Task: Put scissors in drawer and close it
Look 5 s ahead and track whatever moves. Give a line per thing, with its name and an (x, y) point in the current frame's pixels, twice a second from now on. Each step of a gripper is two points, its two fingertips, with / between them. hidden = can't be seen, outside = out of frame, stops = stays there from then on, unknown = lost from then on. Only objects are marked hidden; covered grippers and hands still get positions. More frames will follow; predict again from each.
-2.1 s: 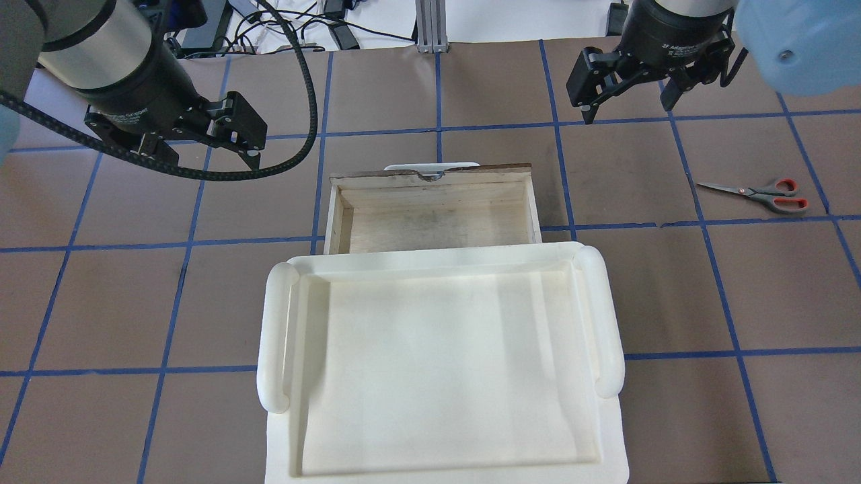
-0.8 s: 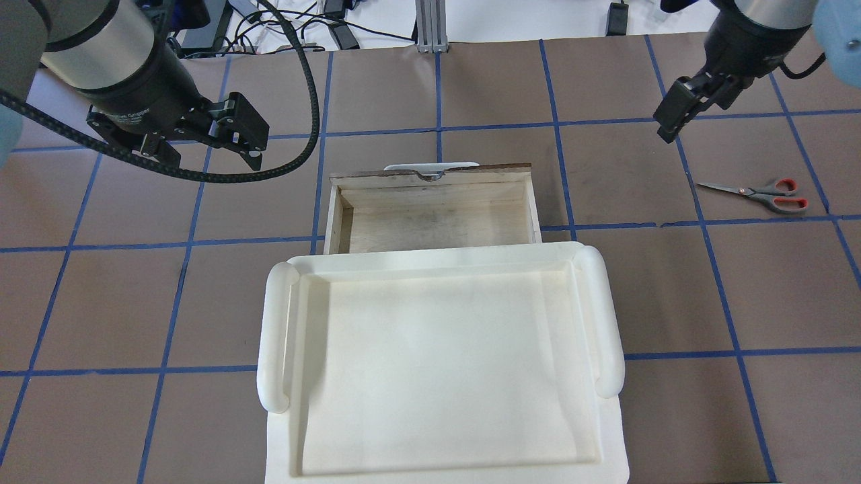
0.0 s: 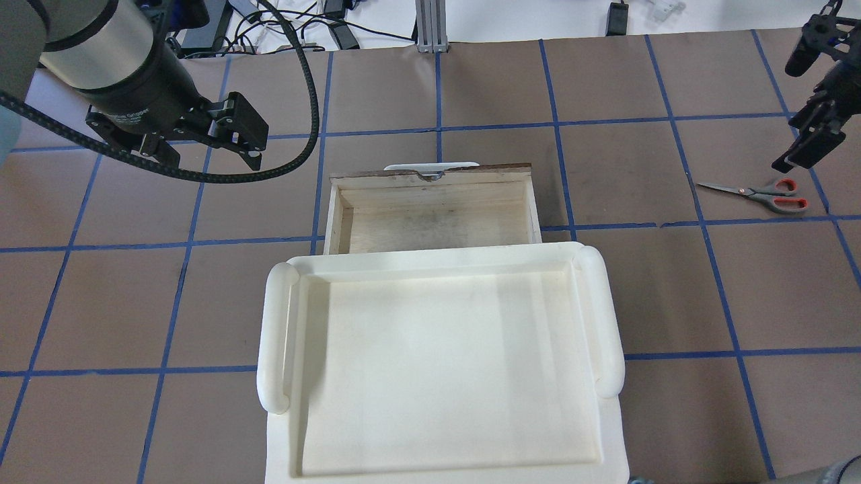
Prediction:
grey and orange scissors: (763, 195) (763, 195) (763, 195) (770, 188) (779, 178) (787, 169) (754, 143) (661, 133) (541, 163) (458, 196) (440, 216)
robot's right gripper: (781, 165)/(797, 125) (785, 181)/(784, 139) (775, 203)/(768, 163) (765, 214)/(760, 179) (767, 203)/(765, 189) (782, 184)/(781, 169) (763, 145)/(764, 128) (649, 143)/(649, 124) (535, 171)/(533, 152) (463, 207)/(462, 187) (452, 226)/(453, 207)

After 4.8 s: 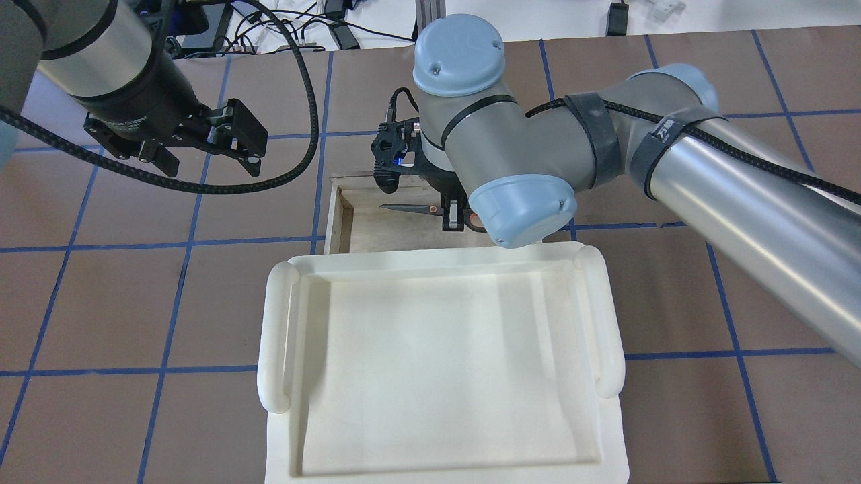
grey and orange scissors: (443, 211) (433, 228) (434, 235) (436, 241) stops
robot's left gripper: (180, 169)/(255, 168) (179, 169)/(254, 167) (178, 169)/(253, 168) (178, 170)/(254, 168) (179, 170)/(255, 169) (180, 172)/(255, 170) (166, 174)/(242, 176) (148, 168)/(226, 170) (195, 156)/(270, 154) (237, 143)/(305, 140) (295, 133)/(357, 126)
robot's right gripper: (454, 222)/(455, 203) (445, 237)/(445, 219) (441, 250)/(442, 232) (439, 258)/(441, 239) (433, 259)/(438, 212) (452, 222)/(460, 169) (574, 181)/(581, 127) (667, 158)/(696, 110) (650, 122)/(712, 98) (587, 120)/(657, 114) (590, 122)/(665, 112)

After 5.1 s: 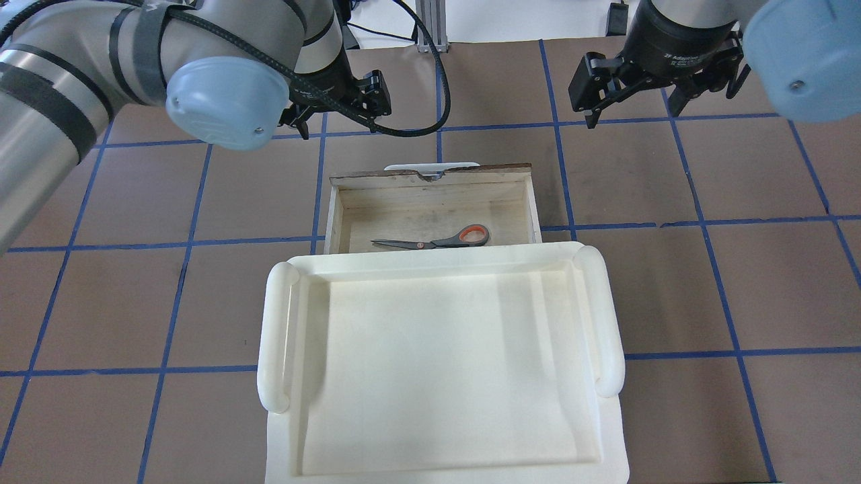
wooden drawer with white handle: (433, 218) (433, 218) (433, 218) (433, 218) (433, 218) (433, 220) (432, 223) (432, 225) (430, 239) (430, 258) (430, 282)
robot's left gripper: (309, 132)/(370, 124) (373, 126)/(429, 118) (409, 140)/(459, 137) (412, 143)/(460, 142) (408, 159)/(454, 157) (408, 174)/(453, 171) (409, 183)/(455, 179) (409, 182)/(457, 177) (410, 190)/(460, 185) (409, 201)/(461, 196) (410, 222)/(463, 216)

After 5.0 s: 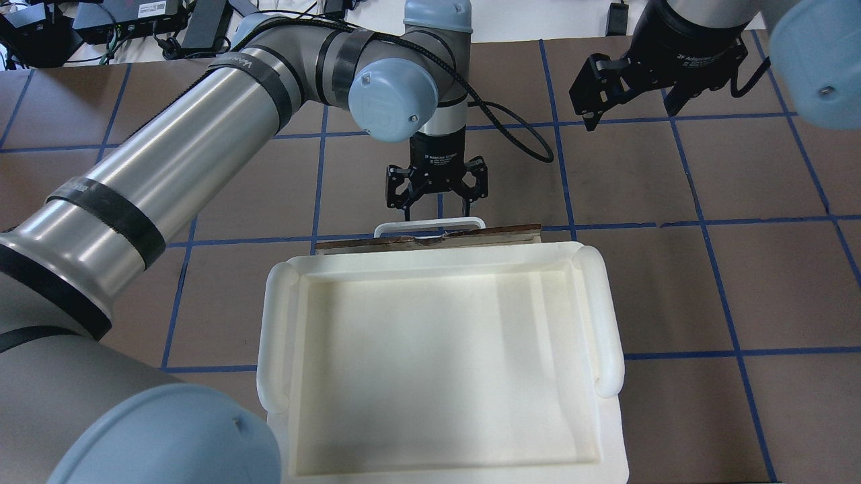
robot's left gripper: (410, 221)/(463, 215) (408, 250)/(464, 244) (405, 261)/(462, 255) (398, 238)/(461, 229) (369, 225)/(447, 211) (333, 250)/(414, 244) (269, 180)/(347, 179) (192, 160)/(271, 164) (183, 162)/(261, 163) (172, 156)/(251, 156) (174, 158)/(252, 159)
robot's right gripper: (591, 123)/(666, 110) (590, 123)/(665, 110) (588, 123)/(663, 110) (587, 122)/(662, 109) (583, 122)/(658, 110) (583, 122)/(657, 110) (584, 122)/(658, 110) (584, 122)/(658, 109) (585, 122)/(660, 110) (585, 122)/(660, 109) (588, 140)/(664, 128)

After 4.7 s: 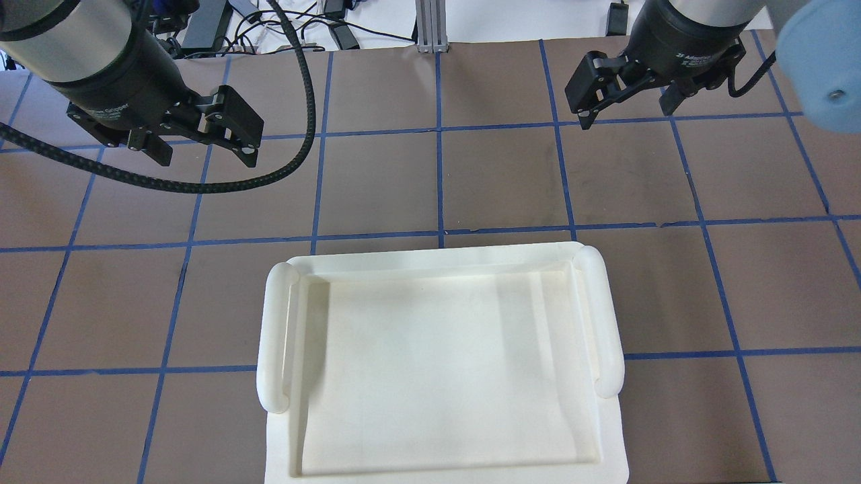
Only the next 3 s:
robot's right gripper: (586, 123)/(661, 111) (588, 146)/(664, 134) stops

